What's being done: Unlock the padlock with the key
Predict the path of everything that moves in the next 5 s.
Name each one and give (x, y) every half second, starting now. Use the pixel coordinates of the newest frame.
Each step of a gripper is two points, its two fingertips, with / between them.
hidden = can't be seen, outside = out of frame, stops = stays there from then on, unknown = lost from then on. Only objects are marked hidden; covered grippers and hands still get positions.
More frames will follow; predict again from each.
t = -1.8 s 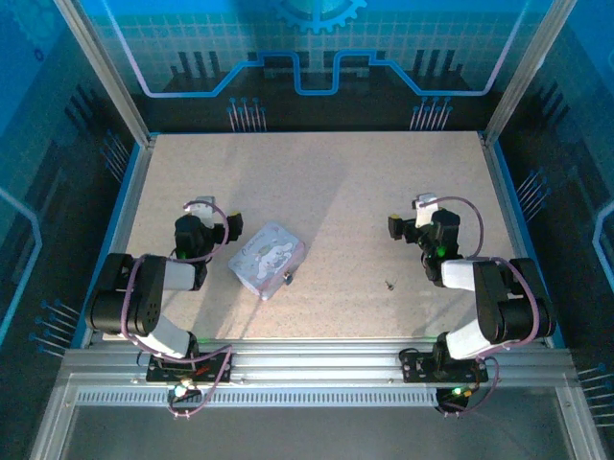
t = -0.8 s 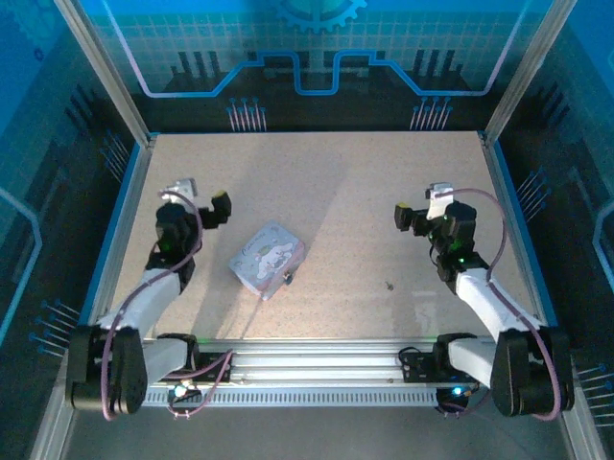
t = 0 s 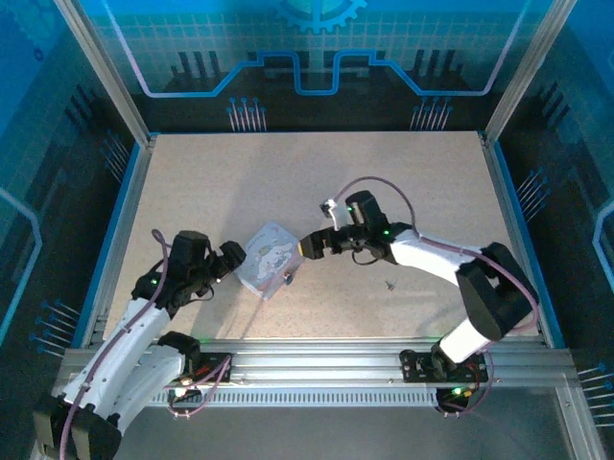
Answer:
light blue and pink tin box: (268, 261) (269, 259) (286, 242) (304, 223) (313, 217) stops
small blue padlock: (288, 278) (289, 277) (299, 263) (308, 247) (314, 241) hidden hidden hidden hidden hidden hidden
robot's left gripper: (214, 275)/(239, 254) (242, 281)/(264, 259) (256, 260)/(279, 239) (275, 227)/(298, 209) (278, 214)/(303, 199) (287, 239)/(315, 232) (288, 245)/(316, 238) stops
robot's right gripper: (301, 247)/(322, 239) (284, 249)/(304, 243) (298, 237)/(314, 234) (318, 227)/(336, 226) (343, 225)/(369, 224) (377, 271)/(399, 270) (384, 285)/(400, 284) (384, 287)/(397, 287) (387, 287)/(398, 287) stops

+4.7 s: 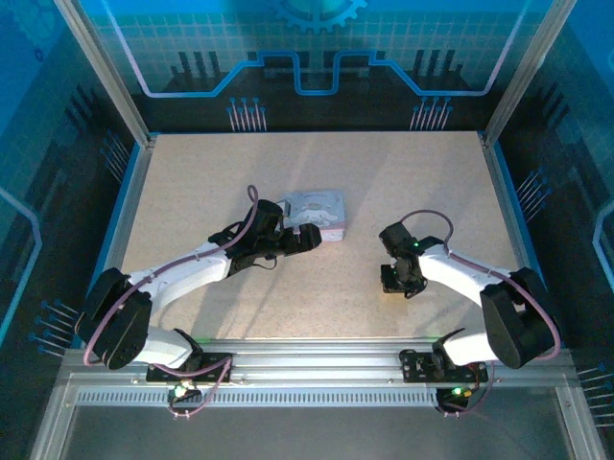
small silver key: hidden hidden hidden (379, 260) (373, 240) (371, 238) (366, 233) (356, 219) (358, 229) stops
robot's left gripper: (290, 244)/(317, 237) (290, 245)/(317, 238) (290, 244)/(318, 237) (318, 229)/(340, 224) (360, 230)/(375, 229) (369, 234)/(375, 233) (369, 233)/(369, 233) (354, 215)/(354, 215) (356, 224)/(356, 224) stops
robot's right gripper: (390, 287)/(397, 287) (392, 287)/(396, 287) (393, 287)/(394, 287) (382, 261)/(382, 261) (376, 245)/(376, 245) (374, 243)/(374, 243) (372, 240)/(375, 242) (377, 230)/(382, 230) (361, 230)/(363, 227) (358, 232)/(359, 230) (357, 232)/(358, 230)

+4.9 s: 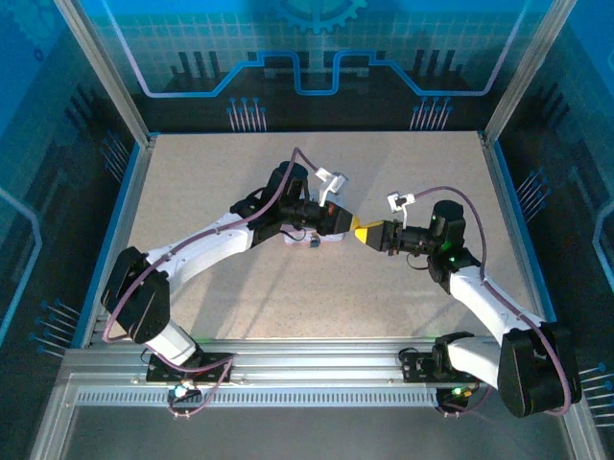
light blue and pink tin box: (314, 217) (314, 217) (314, 217) (314, 217) (314, 217) (314, 215) (320, 209) stops
small silver key: (358, 229) (357, 229) (372, 230) (391, 248) (393, 250) (393, 250) (392, 248) (389, 237) (379, 222) (349, 198) (335, 194)
robot's left gripper: (357, 222)/(358, 223) (357, 223)/(357, 223) (339, 205)/(356, 211) (312, 193)/(337, 194) (289, 196)/(315, 194) (292, 197)/(317, 195) (306, 183)/(330, 185) (295, 176)/(320, 181) (284, 227)/(307, 230) (299, 232)/(319, 234) (301, 235)/(319, 237)
robot's right gripper: (357, 232)/(358, 230) (358, 232)/(358, 232) (375, 236)/(375, 236) (392, 251)/(393, 251) (394, 253)/(395, 253) (394, 255)/(394, 255) (393, 255)/(393, 255) (391, 244)/(391, 244) (380, 226)/(380, 226) (350, 202)/(350, 202) (335, 198)/(335, 198)

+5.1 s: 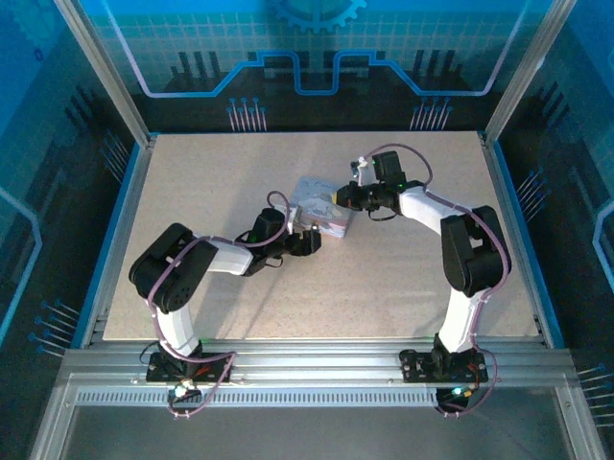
small silver key: (333, 194) (334, 199) (334, 199) (334, 199) (333, 199) (334, 194) (347, 209) (349, 239) (344, 251) stops
robot's left gripper: (301, 236)/(319, 238) (302, 234)/(319, 236) (308, 230)/(322, 233) (310, 229)/(322, 231) (314, 229)/(319, 230) (316, 231)/(321, 232) (314, 236)/(319, 236) (316, 239)/(320, 239) (319, 242)/(323, 242) stops
robot's right gripper: (334, 200)/(334, 200) (335, 206)/(335, 206) (334, 206)/(335, 206) (335, 206)/(335, 206) (334, 206)/(335, 206) (332, 203)/(332, 203) (351, 205)/(351, 205) (355, 251)/(355, 251) (345, 256)/(345, 256) stops

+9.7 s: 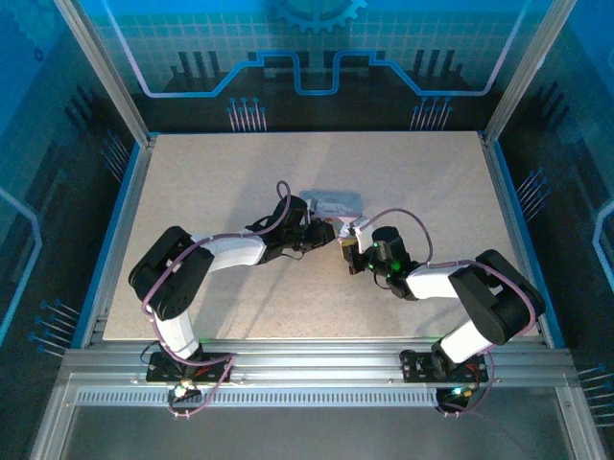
small silver key: (340, 241) (340, 241) (340, 241) (340, 241) (340, 240) (338, 237) (337, 235) (335, 233) stops
robot's right gripper: (343, 245)/(344, 245) (344, 246)/(344, 246) (344, 245)/(344, 245) (343, 245)/(344, 245) (343, 245)/(343, 245) (341, 242)/(341, 242) (338, 238)/(338, 238) (337, 238)/(337, 238) stops

